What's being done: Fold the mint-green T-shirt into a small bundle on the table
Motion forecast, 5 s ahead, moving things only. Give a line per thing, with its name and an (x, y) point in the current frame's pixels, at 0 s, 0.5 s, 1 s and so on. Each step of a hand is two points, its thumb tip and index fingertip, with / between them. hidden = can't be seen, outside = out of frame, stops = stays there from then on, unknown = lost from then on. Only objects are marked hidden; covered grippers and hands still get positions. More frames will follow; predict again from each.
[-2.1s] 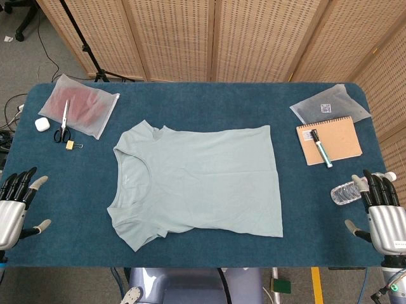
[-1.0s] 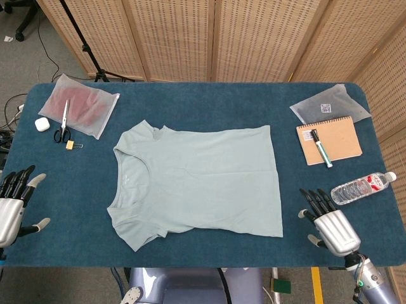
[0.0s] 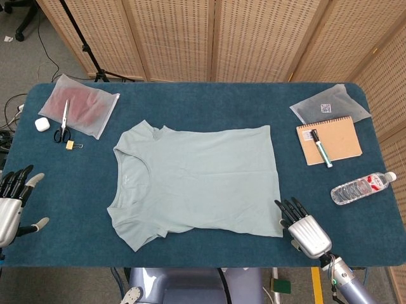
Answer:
left robot hand: (48, 219)/(43, 174) (48, 219)/(44, 174) (48, 218)/(44, 174) (57, 221)/(57, 182) (76, 229)/(88, 202) (96, 239)/(108, 223) (111, 246)/(122, 235) (122, 244)/(130, 235) (126, 241)/(133, 234) stops
right robot hand: (292, 241)/(283, 228) (285, 237)/(279, 229) (279, 235)/(275, 232) (277, 233)/(273, 230) (277, 232)/(273, 229) stops

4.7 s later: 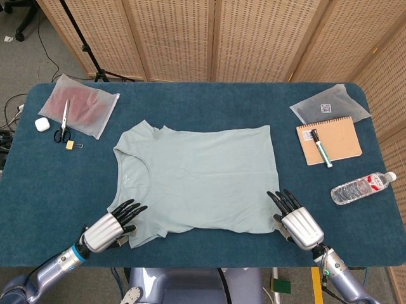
mint-green T-shirt: (194, 182) (194, 182) (192, 189) (190, 199) (187, 216) (186, 229) (185, 230) (184, 216) (183, 207) (183, 204) (183, 202)
left robot hand: (128, 238)/(133, 234) (127, 239)/(132, 234) (121, 250)/(126, 246) (115, 263)/(120, 260) (105, 282)/(111, 278) (98, 296)/(104, 293) (100, 288)/(105, 285) (105, 249)/(110, 243) (113, 210)/(118, 204) (118, 192)/(122, 186) (120, 182)/(124, 177)
right robot hand: (279, 229)/(277, 226) (278, 231)/(275, 227) (276, 246)/(272, 242) (276, 263)/(272, 260) (280, 282)/(275, 280) (284, 297)/(278, 294) (283, 290)/(278, 287) (282, 245)/(279, 241) (276, 208)/(273, 204) (270, 192)/(268, 188) (266, 183)/(264, 179)

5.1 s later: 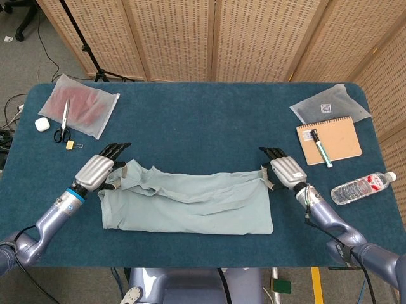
left robot hand: (121, 181)/(124, 176) (121, 179)/(124, 174) (122, 178)/(125, 173) (121, 175)/(123, 170) (117, 175)/(121, 166) (115, 178)/(119, 150) (111, 184)/(120, 146) (105, 183)/(118, 157) (110, 185)/(123, 173) (115, 188)/(126, 181) (116, 189)/(124, 183)
right robot hand: (266, 182)/(264, 178) (264, 177)/(263, 174) (269, 182)/(259, 149) (287, 188)/(280, 147) (302, 196)/(299, 153) (306, 200)/(304, 157) (307, 200)/(304, 157) (307, 199)/(304, 157) (308, 198)/(306, 156) stops

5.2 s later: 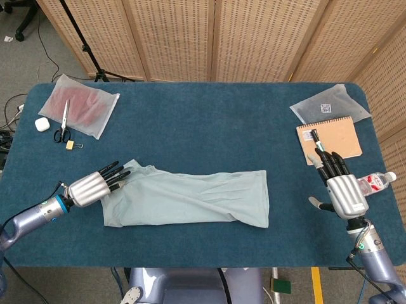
mint-green T-shirt: (181, 197) (181, 197) (181, 197) (181, 197) (172, 196) (146, 194) (119, 193) (114, 194) (119, 193) (131, 191) (147, 191)
left robot hand: (116, 190)/(124, 184) (119, 191)/(123, 187) (117, 192)/(121, 188) (112, 192)/(116, 189) (97, 189)/(102, 186) (70, 184)/(75, 181) (41, 184)/(45, 180) (34, 181)/(39, 177) (52, 175)/(57, 168) (86, 166)/(93, 159) (123, 171)/(130, 166)

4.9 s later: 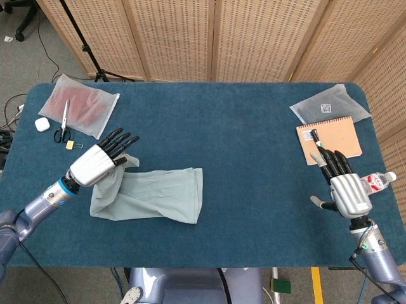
mint-green T-shirt: (145, 191) (154, 192) (157, 190) stops
left robot hand: (116, 170)/(123, 165) (151, 175)/(157, 170) (168, 181)/(174, 176) (174, 182)/(181, 178) (172, 185)/(198, 161) (163, 185)/(184, 164) (155, 198)/(164, 191) (159, 198)/(167, 192) (163, 196)/(170, 191) (166, 195)/(171, 191) (174, 200)/(179, 196)
right robot hand: (311, 197)/(311, 153) (313, 196)/(314, 153) (314, 196)/(316, 152) (315, 196)/(317, 151) (315, 196)/(317, 151) (315, 196)/(317, 151) (315, 196)/(317, 151) (317, 196)/(318, 151) stops

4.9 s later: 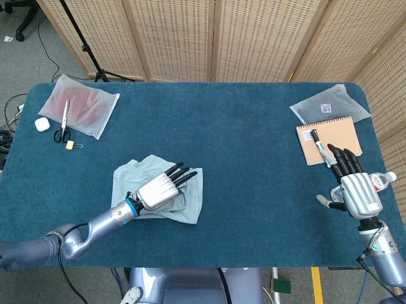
left robot hand: (173, 199)/(178, 194) (178, 205)/(184, 201) (181, 208)/(186, 205) (182, 210)/(189, 207) (175, 212)/(199, 193) (159, 199)/(185, 171) (161, 195)/(183, 165) (171, 196)/(192, 166) (178, 196)/(200, 167) (183, 196)/(209, 170) (185, 195)/(211, 169)

